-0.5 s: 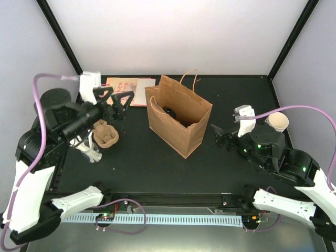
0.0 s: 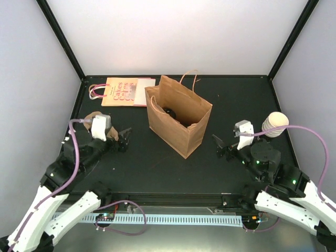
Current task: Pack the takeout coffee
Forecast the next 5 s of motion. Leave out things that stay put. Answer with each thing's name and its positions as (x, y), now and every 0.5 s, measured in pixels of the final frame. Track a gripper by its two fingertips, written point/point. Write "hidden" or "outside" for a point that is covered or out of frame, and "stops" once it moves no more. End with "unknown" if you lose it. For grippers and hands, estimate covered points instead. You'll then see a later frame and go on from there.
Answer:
left gripper: (111, 123)/(131, 128) (115, 125)/(135, 131) (119, 127)/(139, 134) (113, 124)/(134, 129) (107, 120)/(128, 124) (103, 117)/(124, 120) stops
right gripper: (213, 135)/(235, 127) (212, 137)/(234, 129) (212, 139)/(233, 132) (218, 132)/(240, 127) (224, 124)/(247, 122) (229, 118)/(251, 118) (229, 116)/(252, 116) stops

